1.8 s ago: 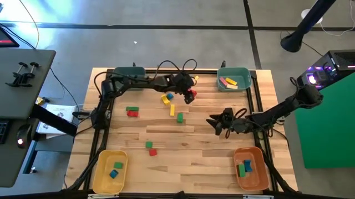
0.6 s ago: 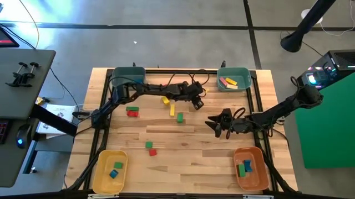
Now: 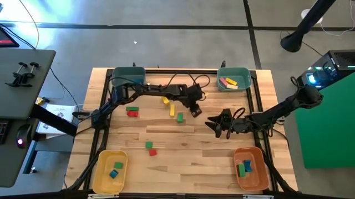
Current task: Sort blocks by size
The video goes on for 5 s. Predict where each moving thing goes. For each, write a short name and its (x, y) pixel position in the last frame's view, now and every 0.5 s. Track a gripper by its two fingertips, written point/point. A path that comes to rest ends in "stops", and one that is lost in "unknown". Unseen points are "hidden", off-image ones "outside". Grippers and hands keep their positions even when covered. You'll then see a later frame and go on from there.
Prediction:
long green block: (180, 117) (180, 117) hidden hidden hidden hidden (162, 130) (162, 132) (162, 132) (161, 128) (157, 114)
robot's left gripper: (196, 107)/(198, 110) (185, 93)/(185, 98) (181, 118)/(179, 122) (184, 117)/(184, 120) (178, 122)/(178, 126) (162, 131)/(162, 135) (152, 128)/(156, 131) (155, 137)/(162, 142) (159, 134)/(166, 140) (155, 127)/(162, 130) (156, 122)/(159, 125)

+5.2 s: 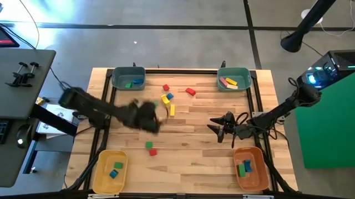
long green block: (154, 105) hidden hidden hidden hidden hidden hidden (132, 82) stops
long yellow block: (172, 110) (172, 110) (172, 110) (172, 110) (172, 110) (172, 110) (172, 110) (172, 110) hidden hidden (184, 114)
robot's left gripper: (150, 106)/(153, 108) (126, 84)/(130, 85) (124, 82)/(127, 84) (128, 80)/(133, 83) (134, 69)/(141, 72) (163, 86)/(167, 93) (163, 90)/(168, 97) (160, 82)/(166, 89) (161, 84)/(166, 90) (163, 90)/(168, 97) (163, 91)/(168, 98)
robot's right gripper: (207, 125)/(210, 120) (207, 125)/(210, 120) (207, 125)/(210, 120) (207, 126)/(209, 120) (208, 113)/(211, 108) (209, 111)/(212, 105) (200, 110)/(203, 103) (176, 108)/(179, 101) (171, 114)/(173, 108) (181, 116)/(183, 109) (183, 118)/(186, 112)

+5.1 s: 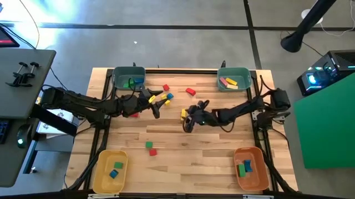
long yellow block: (184, 114) (184, 114) hidden hidden hidden (192, 116) hidden (195, 115) (196, 115) (197, 114) (202, 115)
robot's left gripper: (163, 92)/(168, 99) (164, 96)/(168, 103) (164, 96)/(168, 103) (164, 96)/(168, 103) (164, 96)/(168, 103) (164, 97)/(168, 103) (164, 96)/(168, 103) (164, 97)/(168, 103) (164, 97)/(168, 103) (164, 97)/(168, 104) (164, 100)/(168, 107)
robot's right gripper: (181, 116)/(185, 111) (187, 122)/(190, 116) (181, 121)/(184, 115) (176, 119)/(179, 113) (190, 119)/(192, 113) (195, 122)/(199, 116) (185, 115)/(190, 110) (189, 116)/(194, 111) (193, 116)/(199, 112) (192, 115)/(197, 111) (199, 116)/(199, 116)

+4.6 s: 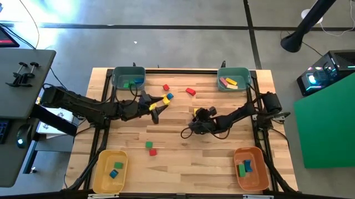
long yellow block: (197, 114) (203, 115) (207, 117) (207, 117) (206, 113) (205, 108) hidden hidden hidden (230, 82) (230, 82)
robot's right gripper: (193, 115)/(198, 112) (200, 117)/(200, 117) (206, 114)/(207, 114) (206, 120)/(210, 114) (213, 120)/(215, 117) (206, 109)/(208, 107) (227, 81)/(230, 80) (231, 85)/(233, 84) (230, 86)/(235, 83) (223, 78)/(229, 74) (197, 103)/(200, 97)

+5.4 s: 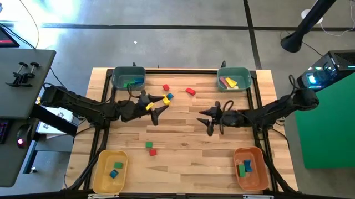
long red block: (191, 91) (191, 91) (191, 91) (191, 91) (191, 91) (191, 91) (191, 91) (191, 91) (191, 91) (189, 96) (182, 116)
robot's left gripper: (165, 97)/(169, 105) (164, 87)/(168, 94) (157, 70)/(163, 76) (178, 81)/(181, 88) (191, 92)/(193, 97) (192, 89)/(196, 93) (190, 96)/(192, 100) (178, 110)/(179, 113) (164, 109)/(166, 112) (169, 110)/(171, 113) (171, 120)/(171, 124)
robot's right gripper: (197, 118)/(199, 113) (198, 108)/(200, 103) (201, 90)/(205, 85) (200, 94)/(204, 90) (202, 102)/(206, 97) (204, 107)/(207, 102) (202, 108)/(205, 103) (197, 109)/(200, 103) (189, 96)/(195, 89) (189, 99)/(191, 96) (181, 121)/(181, 117)

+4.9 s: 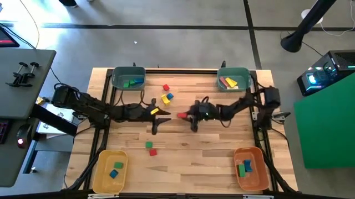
long red block: (183, 115) (180, 122) (180, 121) (180, 122) (180, 125) (168, 110) hidden hidden hidden hidden (125, 77)
robot's left gripper: (171, 115)/(171, 119) (174, 130)/(172, 136) (176, 118)/(175, 124) (184, 120)/(183, 124) (185, 124)/(185, 125) (175, 112)/(175, 113) (136, 75)/(138, 76) (128, 81)/(130, 82) (127, 80)/(131, 84) (126, 76)/(132, 80) (158, 86)/(161, 93)
robot's right gripper: (182, 118)/(183, 114) (181, 124)/(181, 120) (181, 124)/(181, 120) (181, 125)/(181, 121) (182, 130)/(181, 124) (188, 130)/(188, 124) (188, 127)/(188, 120) stops

